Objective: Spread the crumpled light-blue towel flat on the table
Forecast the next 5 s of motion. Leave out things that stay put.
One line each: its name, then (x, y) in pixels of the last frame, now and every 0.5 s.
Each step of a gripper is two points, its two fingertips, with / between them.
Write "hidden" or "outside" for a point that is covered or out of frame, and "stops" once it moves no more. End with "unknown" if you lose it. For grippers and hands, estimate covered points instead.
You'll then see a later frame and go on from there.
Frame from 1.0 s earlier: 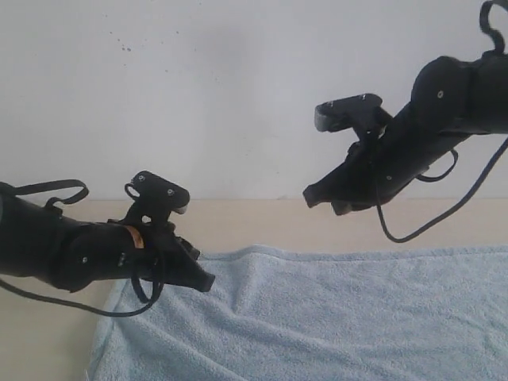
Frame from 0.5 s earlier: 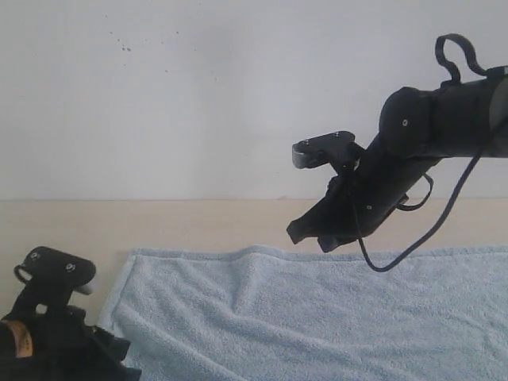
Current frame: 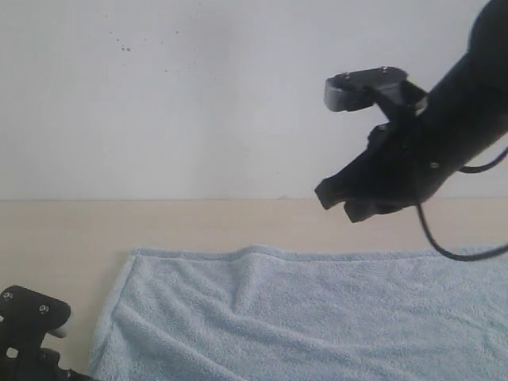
light-blue towel: (308, 317) (308, 317) (304, 319) (297, 323) stops
robot's left gripper: outside outside outside outside (33, 375)/(53, 378) outside outside outside stops
robot's right gripper: (349, 216)/(350, 216) (433, 246)/(433, 246) (473, 213)/(473, 213) (482, 223)/(482, 223) (484, 228)/(485, 228) outside outside outside outside outside outside

